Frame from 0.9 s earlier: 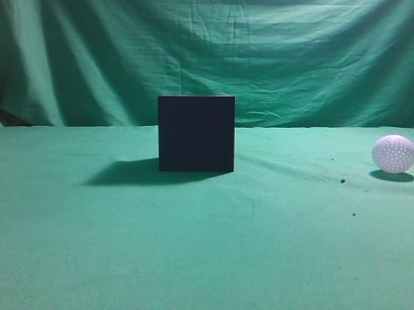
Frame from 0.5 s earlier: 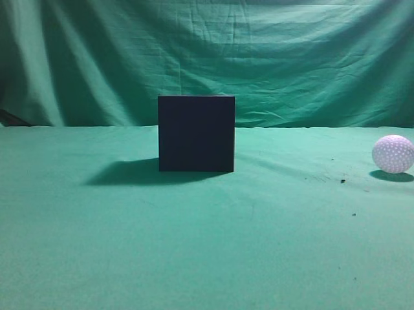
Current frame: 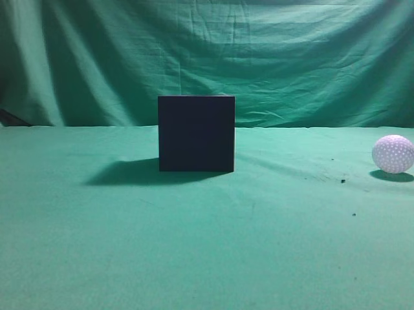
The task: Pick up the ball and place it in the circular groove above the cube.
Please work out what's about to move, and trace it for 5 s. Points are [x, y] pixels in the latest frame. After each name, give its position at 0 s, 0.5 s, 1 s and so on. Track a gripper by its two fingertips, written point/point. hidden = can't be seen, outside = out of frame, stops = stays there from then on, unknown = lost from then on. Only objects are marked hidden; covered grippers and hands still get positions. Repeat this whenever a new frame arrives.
white dimpled ball: [393, 154] [393, 154] [393, 154] [393, 154] [393, 154] [393, 154] [391, 151] [362, 110] [255, 69] [205, 74] [200, 89]
robot's right gripper: outside outside outside outside outside [407, 103]/outside [367, 162]/outside [362, 150]/[388, 149] [218, 50]/[241, 53] [190, 89]/[212, 90] [175, 57]/[216, 61]

